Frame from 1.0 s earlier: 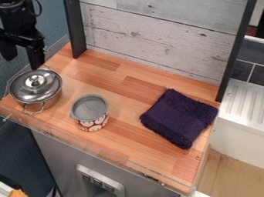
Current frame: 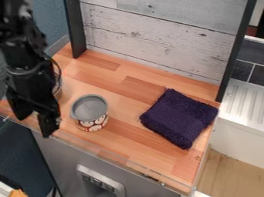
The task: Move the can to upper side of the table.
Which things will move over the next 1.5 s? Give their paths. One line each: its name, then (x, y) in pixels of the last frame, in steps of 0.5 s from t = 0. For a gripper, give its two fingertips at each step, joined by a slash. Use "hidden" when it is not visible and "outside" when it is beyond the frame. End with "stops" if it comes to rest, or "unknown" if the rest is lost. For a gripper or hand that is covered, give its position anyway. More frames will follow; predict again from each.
red and white can with gray lid: (90, 113) (90, 113) (94, 110) (104, 94)
black robot gripper: (23, 118)/(49, 136) (36, 123)/(62, 136) (57, 119)/(81, 132) (80, 104)/(105, 114)

